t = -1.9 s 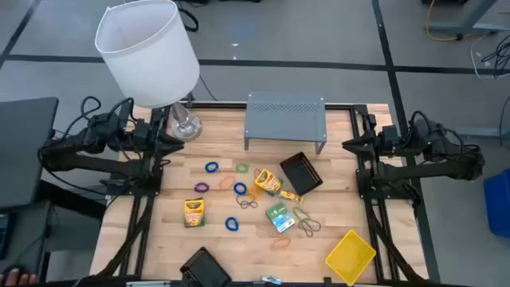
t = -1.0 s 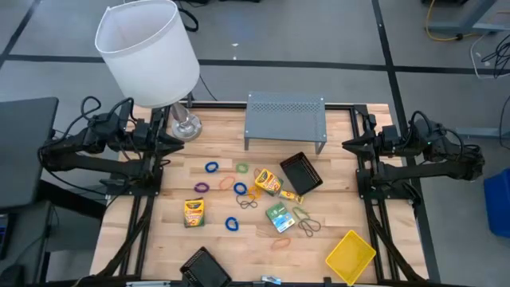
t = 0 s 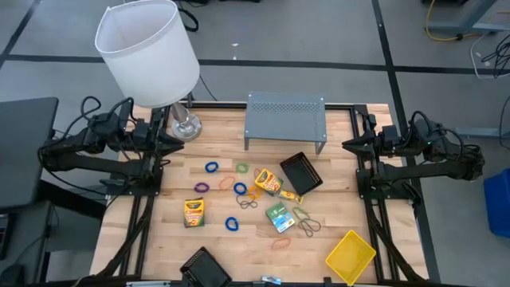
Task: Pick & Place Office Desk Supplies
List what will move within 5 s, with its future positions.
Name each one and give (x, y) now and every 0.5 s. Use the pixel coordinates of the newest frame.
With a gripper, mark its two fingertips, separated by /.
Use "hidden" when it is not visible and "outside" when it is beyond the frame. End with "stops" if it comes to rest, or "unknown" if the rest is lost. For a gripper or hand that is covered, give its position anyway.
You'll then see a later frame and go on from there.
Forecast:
yellow glue stick: (291, 196) (291, 196) (291, 196) (291, 196) (291, 196) (291, 196) (291, 196) (291, 196) (291, 196) (293, 197) (300, 202)
robot's left gripper: (187, 143)/(186, 146) (190, 144)/(189, 147) (203, 147)/(202, 150) (219, 179)/(219, 183) (212, 188)/(210, 200) (210, 194)/(207, 207) (213, 197)/(211, 210) (216, 201)/(214, 215) stops
robot's right gripper: (340, 147)/(340, 144) (342, 145)/(341, 142) (312, 175)/(311, 173) (289, 202)/(288, 198) (289, 218)/(286, 204) (286, 208)/(285, 195) (273, 191)/(273, 179) (268, 177)/(268, 166) (265, 180)/(265, 172) (266, 177)/(266, 177) (263, 175)/(263, 175)

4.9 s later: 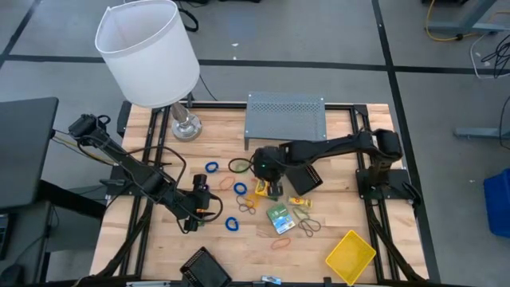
yellow crayon box: (269, 188) (269, 189) (269, 189) (269, 189) (269, 189) (267, 189) hidden hidden (258, 192) stops
robot's right gripper: (263, 177)/(263, 177) (266, 185)/(266, 183) (259, 189)/(253, 179) (263, 189)/(258, 182) (260, 184)/(260, 184) (259, 179)/(259, 179) (260, 184)/(260, 184) (255, 185)/(248, 177) (261, 189)/(254, 183) (259, 190)/(253, 184) (257, 189)/(250, 182)

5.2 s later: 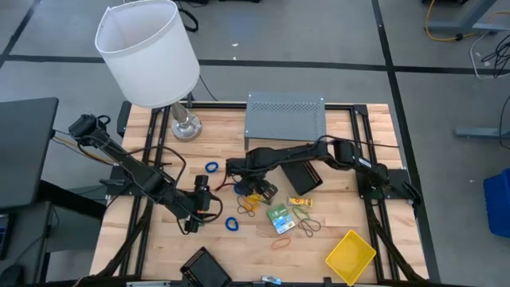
robot's right gripper: (258, 190)/(251, 184) (258, 192)/(253, 187) (256, 188)/(256, 188) (262, 188)/(262, 188) (266, 187)/(266, 187) (273, 186)/(273, 186) (268, 197)/(264, 188) (267, 197)/(261, 186) (270, 188)/(268, 184) (285, 177)/(283, 173) (298, 167)/(296, 163)

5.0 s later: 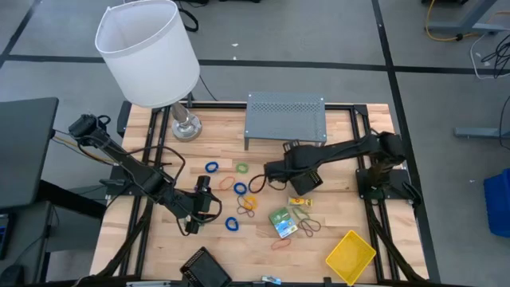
robot's right gripper: (298, 167)/(296, 163) (295, 162)/(293, 158) (295, 159)/(292, 145) (295, 161)/(293, 150) (282, 207)/(278, 194) (289, 240)/(284, 227) (287, 237)/(284, 225) (286, 230)/(286, 228) (289, 227)/(289, 226) (289, 236)/(289, 236) (287, 229)/(287, 229)

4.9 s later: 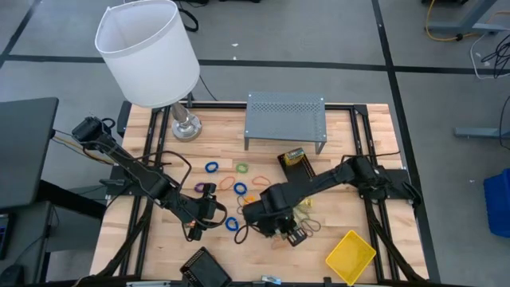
robot's right gripper: (287, 231)/(287, 231) (287, 225)/(287, 225) (292, 222)/(292, 222) (292, 213)/(292, 213) (287, 221)/(287, 221) (283, 226)/(283, 226) (290, 228)/(290, 228) (284, 220)/(284, 220) (282, 215)/(282, 215) (284, 218)/(281, 211) (283, 218)/(279, 208)

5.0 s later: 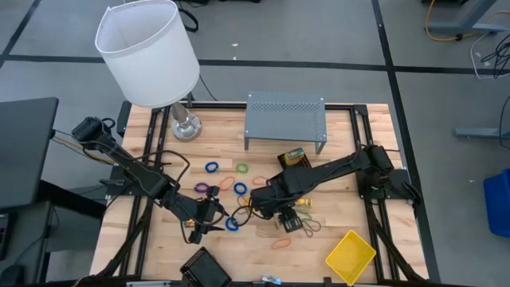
robot's right gripper: (283, 218)/(279, 208) (288, 224)/(284, 213) (287, 225)/(284, 214) (289, 226)/(285, 214) (290, 231)/(286, 217) (288, 225)/(284, 215) (290, 212)/(289, 209) (291, 183)/(291, 180) (300, 168)/(299, 165) (292, 163)/(292, 160) (292, 160)/(291, 148)

